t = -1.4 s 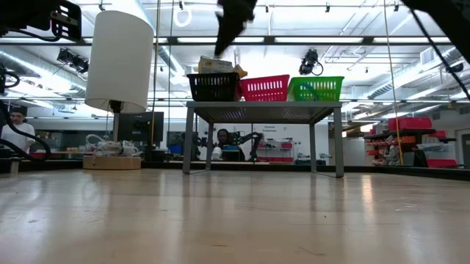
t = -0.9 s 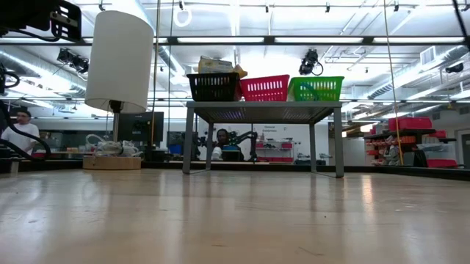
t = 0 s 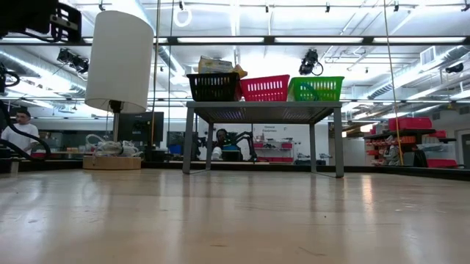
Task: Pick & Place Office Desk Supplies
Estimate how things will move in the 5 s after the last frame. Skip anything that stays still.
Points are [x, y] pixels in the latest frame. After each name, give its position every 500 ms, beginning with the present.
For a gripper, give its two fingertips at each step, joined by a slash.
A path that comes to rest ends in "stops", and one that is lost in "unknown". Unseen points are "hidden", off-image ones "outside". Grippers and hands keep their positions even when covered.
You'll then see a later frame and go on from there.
robot's left gripper: outside [74, 19]/[74, 18] [110, 58]/[110, 58] [135, 77]/[135, 77] [138, 71]/[138, 71] [146, 84]/[145, 83] [144, 77]/[143, 75] stops
robot's right gripper: outside outside outside/[377, 8] [398, 20]/[374, 35] [398, 28]/[381, 37] [362, 59]/[358, 63] [362, 63]/[359, 68] stops

